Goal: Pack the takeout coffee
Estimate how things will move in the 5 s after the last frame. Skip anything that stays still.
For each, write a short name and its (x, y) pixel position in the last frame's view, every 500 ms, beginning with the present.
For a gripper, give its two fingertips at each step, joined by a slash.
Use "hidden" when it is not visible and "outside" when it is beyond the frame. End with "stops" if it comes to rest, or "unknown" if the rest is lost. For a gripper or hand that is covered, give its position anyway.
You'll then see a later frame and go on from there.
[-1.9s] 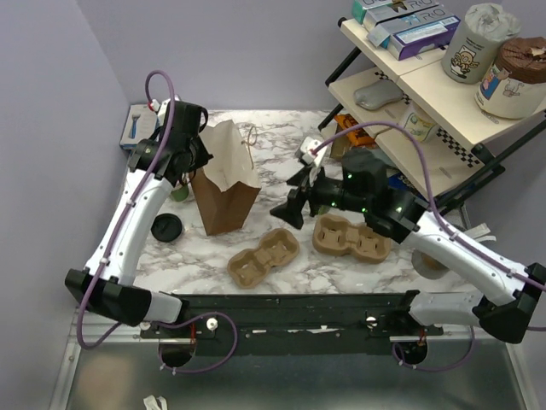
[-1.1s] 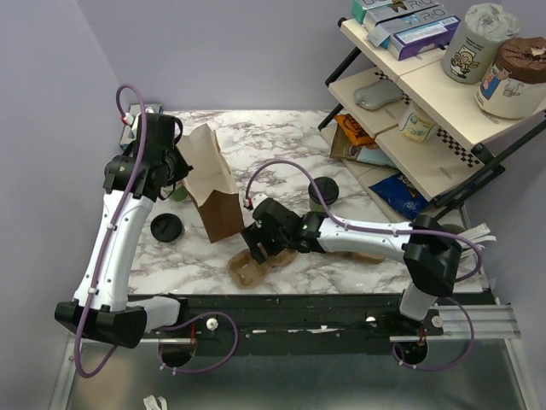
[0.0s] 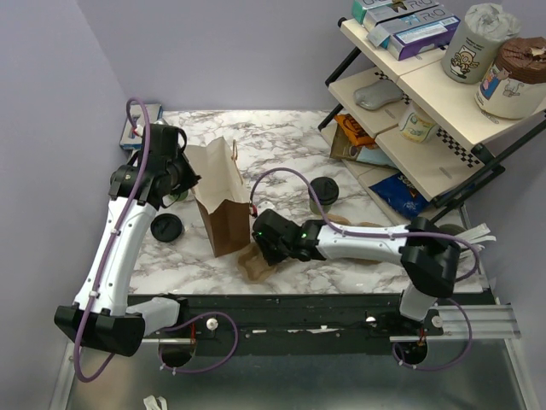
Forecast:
brown paper bag: (220, 197) (236, 199) (249, 202) (250, 199) (250, 199) (249, 200) (249, 200) (249, 201) (251, 202) stops
cardboard cup carrier: (270, 254) (280, 210) (279, 169) (254, 161) (253, 161) (250, 166) (247, 172) (247, 176) (252, 175) (256, 174) (259, 176)
robot's left gripper: (194, 179)/(194, 179) (209, 175)/(209, 175) (233, 176)/(233, 176) (224, 172)/(245, 168) (206, 194)/(232, 187) (224, 194)/(229, 191) (227, 188)/(227, 188) (229, 191)/(229, 191) (231, 192)/(231, 192) (234, 194)/(234, 194) (237, 193)/(237, 193)
robot's right gripper: (265, 255)/(275, 248) (277, 233)/(285, 222) (273, 165)/(278, 148) (248, 165)/(249, 150) (245, 166)/(244, 153) (236, 173)/(234, 164) (234, 179)/(232, 173) (242, 181)/(243, 174) (246, 173)/(251, 167) (248, 164)/(253, 159) (259, 179)/(263, 171)

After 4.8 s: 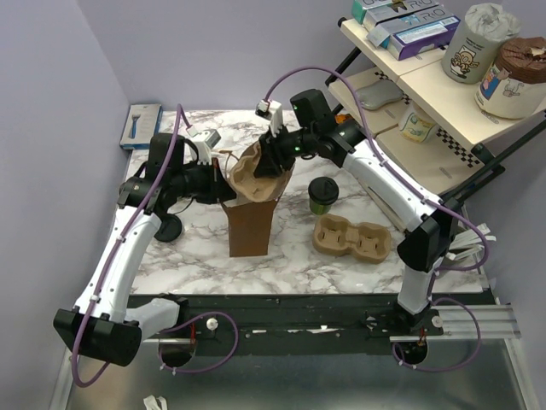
brown paper bag: (253, 204) (253, 202) (256, 202) (258, 203) (258, 203) (258, 202) (258, 202) (257, 200) (255, 195) (252, 188) (250, 183)
cardboard cup carrier: (258, 173) (261, 179) (262, 186) (263, 192) (264, 196) (263, 202) (264, 201) (266, 198) (263, 193) (255, 187) (251, 183)
robot's left gripper: (236, 194)/(236, 194) (240, 191)/(240, 191) (243, 191)/(243, 191) (241, 188)/(241, 188) (239, 188)/(239, 188) (240, 188)/(240, 188) (241, 188)/(241, 188) (240, 189)/(240, 189) (236, 186)/(236, 186) (228, 183)/(228, 183) (229, 179)/(229, 179)
robot's right gripper: (256, 173)/(261, 165) (260, 182)/(264, 173) (259, 186)/(261, 175) (256, 203)/(256, 191) (262, 206)/(264, 194) (260, 210)/(262, 199) (258, 214)/(264, 193) (255, 196)/(268, 173) (256, 155)/(281, 134) (264, 131)/(296, 124) (252, 172)/(279, 163)

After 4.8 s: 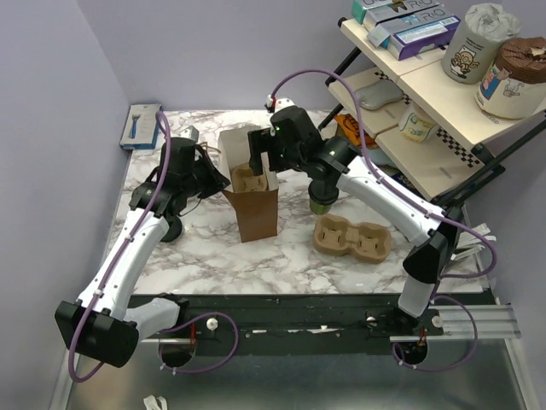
brown paper bag: (250, 184) (251, 182) (248, 178) (250, 169) (250, 188) (245, 188) (244, 195) (245, 197) (246, 184) (241, 174) (269, 181)
cardboard cup carrier: (251, 184) (251, 182) (247, 177) (253, 170) (250, 185) (248, 186) (248, 193) (248, 200) (239, 187) (232, 169) (261, 184)
robot's left gripper: (228, 181)/(228, 181) (230, 178)/(230, 178) (226, 181)/(235, 177) (196, 188)/(224, 183) (198, 212)/(225, 204) (193, 214)/(221, 205) (188, 202)/(218, 196) (206, 201)/(206, 201) (208, 184)/(208, 184) (208, 150)/(208, 150) (235, 175)/(235, 175)
robot's right gripper: (251, 163)/(280, 155) (256, 175)/(274, 168) (264, 158)/(264, 158) (262, 144)/(262, 144) (251, 170)/(251, 170) (254, 166)/(254, 166) (252, 172)/(252, 172) (251, 170)/(252, 165) (241, 140)/(267, 116) (281, 160)/(309, 154) (287, 157)/(316, 150)

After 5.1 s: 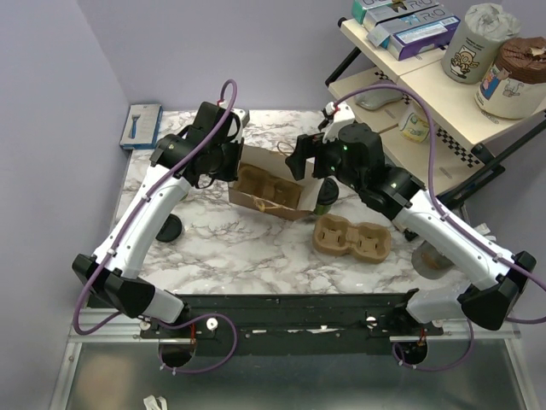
brown paper bag: (275, 183) (267, 183) (264, 181) (264, 177) (267, 176) (265, 172) (255, 163) (244, 157) (233, 163) stops
cardboard cup carrier: (267, 187) (260, 181) (256, 174) (258, 172) (258, 172) (258, 173) hidden hidden hidden hidden hidden
robot's left gripper: (235, 174)/(235, 174) (230, 146)/(230, 146) (232, 168)/(232, 168) (235, 150)/(235, 150) (237, 156)/(237, 156) (223, 153)/(223, 153) (222, 157)/(222, 157) (221, 188)/(221, 188) (208, 175)/(208, 175) (216, 181)/(216, 181) (218, 180)/(218, 180)
robot's right gripper: (288, 158)/(316, 151) (295, 153)/(325, 144) (300, 155)/(330, 145) (277, 164)/(294, 147) (260, 176)/(272, 156) (267, 156)/(292, 142) (293, 141)/(322, 129) (288, 146)/(317, 135) (276, 142)/(305, 133) (228, 130)/(258, 131) (239, 146)/(266, 148)

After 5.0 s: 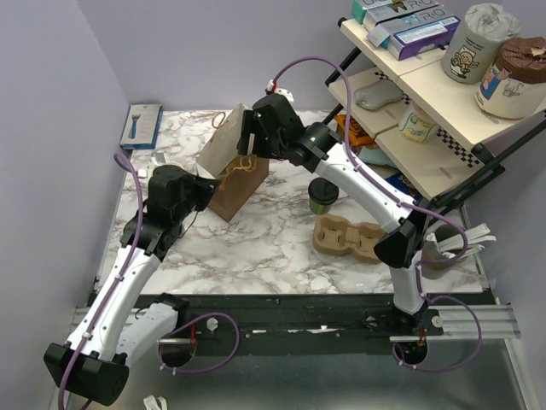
brown paper bag: (233, 164) (227, 152) (243, 173) (247, 160) (253, 160) (257, 160) (261, 160) (258, 164) (260, 165) (256, 174) (250, 174)
cardboard cup carrier: hidden (225, 166) (241, 175) (249, 154) (255, 153) (261, 154) (266, 155) (258, 160) (265, 160) (261, 168) (249, 172)
robot's left gripper: (218, 180)/(218, 180) (219, 181)/(219, 180) (206, 187)/(229, 176) (195, 178)/(222, 172) (199, 182)/(226, 174) (190, 183)/(217, 173) (194, 177)/(220, 166) (213, 167)/(239, 160) (219, 186)/(244, 179) (232, 187)/(243, 184) (225, 181)/(225, 181)
robot's right gripper: (239, 146)/(266, 148) (249, 149)/(253, 149) (264, 145)/(264, 145) (265, 137)/(265, 137) (268, 137)/(268, 137) (276, 145)/(276, 145) (280, 141)/(280, 141) (275, 140)/(275, 140) (272, 142)/(272, 142) (266, 150)/(266, 150) (259, 152)/(284, 148)

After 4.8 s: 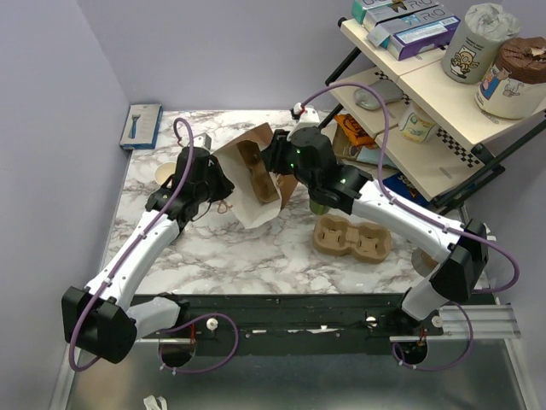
brown paper bag: (255, 175) (242, 173) (242, 173) (238, 173) (241, 174) (242, 175) (242, 173) (248, 173) (247, 171) (245, 172) (246, 179)
cardboard cup carrier: (259, 172) (234, 173) (234, 173) (233, 173) (237, 173) (239, 173) (240, 172) (244, 172) (244, 171) (244, 172) (245, 177)
robot's left gripper: (231, 184)/(231, 184) (222, 178)/(222, 178) (223, 177)/(223, 177) (225, 179)/(225, 179) (227, 179)/(227, 179) (231, 179)/(231, 179) (231, 181)/(231, 181) (237, 180)/(237, 180) (238, 181)/(238, 181) (239, 183)/(239, 183) (235, 186)/(235, 186)
robot's right gripper: (262, 152)/(275, 151) (260, 144)/(281, 133) (232, 172)/(239, 169) (233, 187)/(236, 186) (244, 201)/(245, 200) (238, 188)/(239, 188) (242, 192)/(242, 192) (246, 190)/(246, 190) (246, 189)/(246, 189) (247, 190)/(247, 190) (248, 162)/(250, 162)

